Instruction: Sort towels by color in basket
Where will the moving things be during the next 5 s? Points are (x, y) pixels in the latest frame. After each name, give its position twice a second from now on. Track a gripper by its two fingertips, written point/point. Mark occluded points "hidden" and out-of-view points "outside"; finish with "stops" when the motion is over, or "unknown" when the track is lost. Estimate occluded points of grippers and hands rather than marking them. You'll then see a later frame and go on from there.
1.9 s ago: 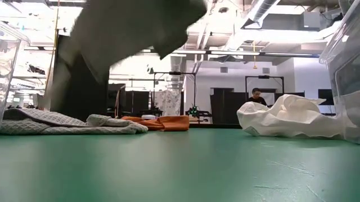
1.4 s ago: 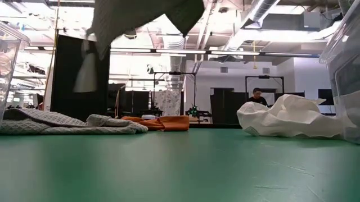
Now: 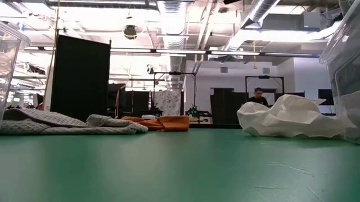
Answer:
robot's left gripper: outside outside outside outside outside outside outside outside (92, 30)/(84, 24) (130, 79)/(127, 76) (139, 118)/(138, 119)
robot's right gripper: outside/(224, 1) outside/(223, 1) outside/(220, 6) (209, 4)/(218, 14) (209, 5)/(218, 15) (209, 3)/(218, 14) (208, 2)/(217, 13) (208, 2)/(217, 13) (197, 35)/(207, 40) (222, 29)/(231, 34) (227, 15)/(235, 22)

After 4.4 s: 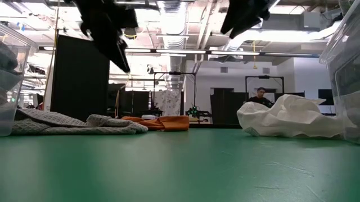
orange towel: (160, 123) (161, 123) (162, 123) (160, 89) (173, 48) (174, 25) (159, 22) (167, 20) (217, 12) (308, 12) hidden
robot's left gripper: (126, 69)/(122, 66) (139, 113)/(137, 112) (141, 127)/(140, 129) (152, 89)/(152, 89) (159, 0)/(159, 0) outside outside outside outside outside (125, 2)/outside
robot's right gripper: (220, 34)/(228, 39) (226, 18)/(234, 25) (229, 11)/(236, 19) (229, 9)/(237, 16) outside outside outside outside outside outside outside

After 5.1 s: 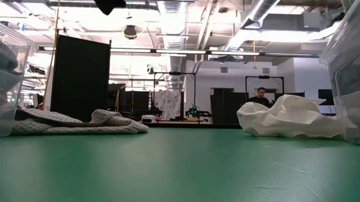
orange towel: hidden hidden hidden (349, 11) (349, 11) (349, 21) (350, 24) (349, 19) stops
white cloth: (289, 119) (288, 119) (287, 119) (286, 119) (286, 119) (286, 119) (286, 119) (286, 119) (286, 119) (285, 118) (280, 114)
clear bin of dark towels: (346, 73) (345, 71) (344, 69) (340, 70) stops
robot's left gripper: (124, 3)/outside (121, 8)/outside (116, 10)/outside (115, 11)/outside (113, 12)/outside (113, 13)/outside (113, 12)/outside (115, 10)/outside (122, 15)/outside (113, 24)/(97, 5) (113, 24)/(97, 5)
robot's right gripper: outside outside outside outside outside outside outside outside/(356, 11) (281, 61)/(287, 61) (275, 97)/(282, 97) (291, 117)/(295, 116)

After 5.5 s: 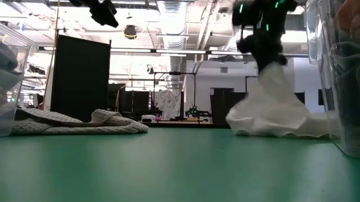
white cloth: (276, 110) (227, 73) (218, 65) (205, 57) (157, 34) (75, 11) (21, 8) (19, 12) (19, 16) (12, 22) (8, 29)
robot's left gripper: (115, 24)/(99, 8) (161, 3)/outside outside outside outside outside outside outside outside outside outside
robot's right gripper: (263, 89)/(263, 89) outside outside outside outside outside/(199, 0) (193, 3)/(196, 15) (196, 11)/(199, 22) (192, 2)/(196, 13) (188, 2)/(195, 11) outside/(193, 3)

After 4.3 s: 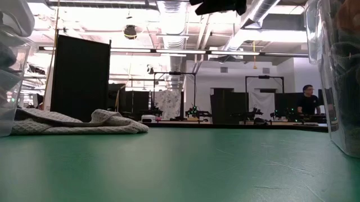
light gray towel with tag: (8, 67) (8, 69) (8, 77) stops
white cloth: (15, 20) (10, 26) (8, 38) (8, 42) (11, 36) (11, 36) (11, 36) (11, 36) (11, 36) (11, 36) hidden
gray waffle towel: (74, 123) (74, 123) (74, 123) (74, 123) (74, 123) (74, 123) (74, 123) (74, 123) (74, 123) (87, 74) (33, 54)
robot's left gripper: outside outside outside outside outside (26, 15)/outside (97, 66)/(91, 59) (99, 104)/(93, 102) (103, 123)/(98, 123) (103, 37)/(103, 36) outside
robot's right gripper: (189, 2)/(195, 12) outside/(195, 7) outside/(193, 7) outside/(193, 6) outside/(193, 6) outside/(193, 7) outside/(193, 6) outside/(193, 9) outside/(197, 4) (199, 1)/(204, 10) (198, 6)/(204, 14)

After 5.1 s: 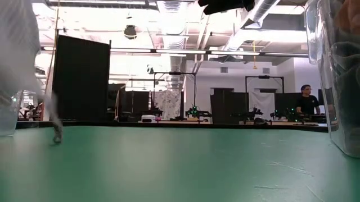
gray waffle towel: (19, 52) (28, 48) (27, 22) (11, 4) (33, 14) (43, 33) (30, 41) (29, 43) (28, 44) (29, 43) (31, 39)
robot's right gripper: (198, 5)/(204, 13) (198, 7)/(204, 14) (198, 7)/(204, 15) (195, 18)/(201, 24) (195, 17)/(202, 23) (196, 16)/(202, 22) (196, 16)/(202, 23) (196, 17)/(203, 24) (197, 18)/(203, 24) (197, 18)/(203, 25) (198, 14)/(204, 21)

